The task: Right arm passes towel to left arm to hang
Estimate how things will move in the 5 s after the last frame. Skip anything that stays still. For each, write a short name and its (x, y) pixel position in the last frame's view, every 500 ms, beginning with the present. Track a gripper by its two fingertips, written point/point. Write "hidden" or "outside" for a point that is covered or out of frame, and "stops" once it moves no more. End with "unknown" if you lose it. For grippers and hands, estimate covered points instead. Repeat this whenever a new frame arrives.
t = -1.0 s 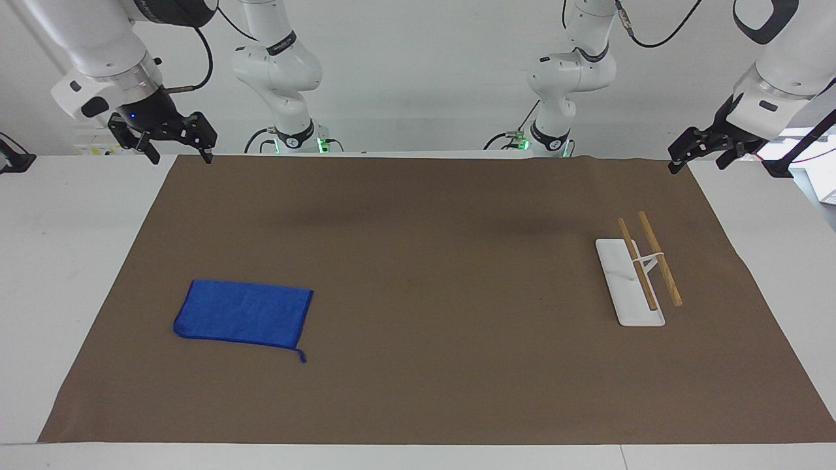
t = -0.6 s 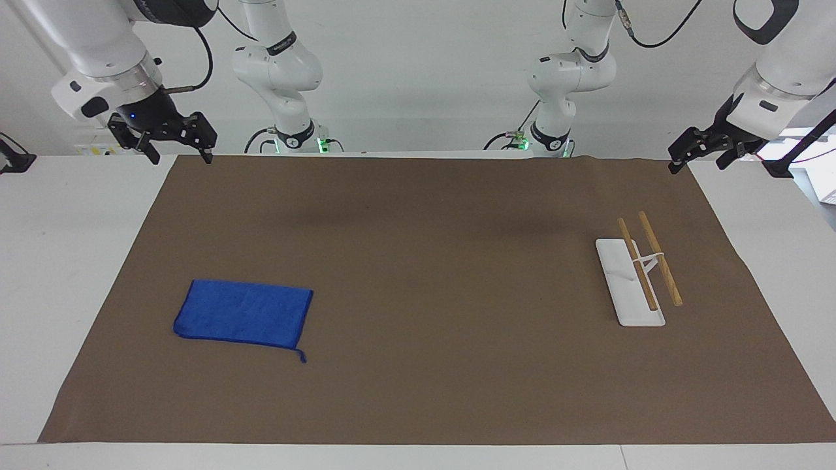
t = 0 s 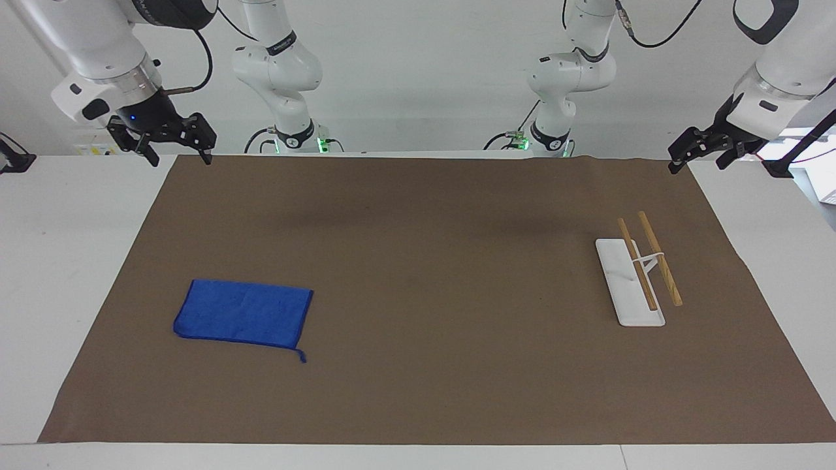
blue towel: (244, 313) (244, 313) (244, 313) (245, 313) (248, 312) (265, 310) (335, 290) (419, 268) (471, 255) (492, 250) (498, 247)
robot's left gripper: (675, 170)/(719, 165) (675, 170)/(719, 165) (675, 170)/(719, 165) (675, 170)/(719, 165) (675, 170)/(719, 165) (675, 170)/(719, 165) (671, 165)/(714, 160) (650, 185)/(683, 167) (604, 218)/(617, 192) (579, 246)/(578, 216) (553, 251)/(554, 224)
robot's right gripper: (158, 162)/(207, 161) (173, 239)/(219, 237) (222, 297)/(260, 298) (230, 297)/(263, 298) (241, 298)/(255, 298) (249, 292)/(251, 292) (331, 267)/(333, 267) (422, 244)/(424, 245) (472, 233)/(473, 235) (492, 229)/(493, 230) (498, 227)/(499, 228)

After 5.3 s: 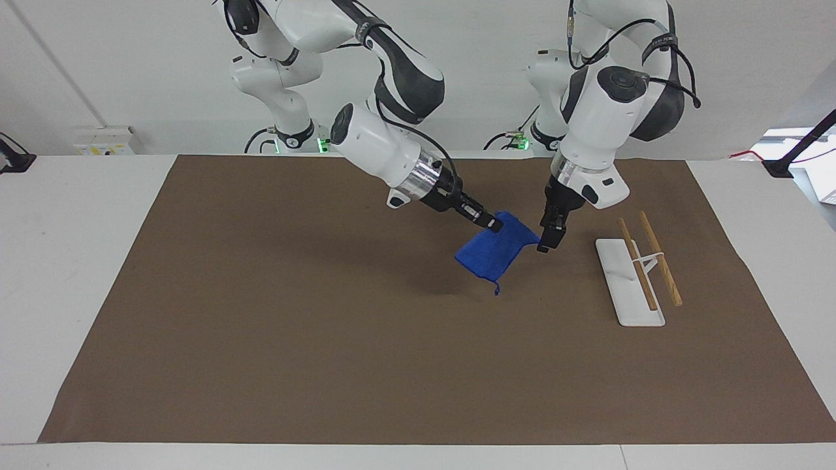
blue towel: (496, 247) (496, 247) (496, 247) (496, 248) (516, 251) (552, 255) (619, 250) (653, 252) (660, 256) (655, 260) (644, 262)
robot's left gripper: (543, 251)/(545, 228) (539, 253)/(541, 235) (536, 250)/(537, 239) (536, 246)/(536, 244) (541, 243)/(541, 242) (579, 227)/(579, 227) (686, 223)/(686, 222) (735, 243)/(735, 243) (757, 251)/(757, 251) (731, 258)/(743, 245) (695, 219)/(724, 196)
robot's right gripper: (497, 227)/(499, 229) (497, 227)/(499, 229) (497, 227)/(499, 229) (497, 228)/(499, 229) (496, 227)/(499, 229) (447, 242)/(474, 249) (288, 252)/(328, 256) (183, 196)/(232, 201) (141, 141)/(191, 149) (135, 135)/(186, 141) (140, 133)/(191, 139)

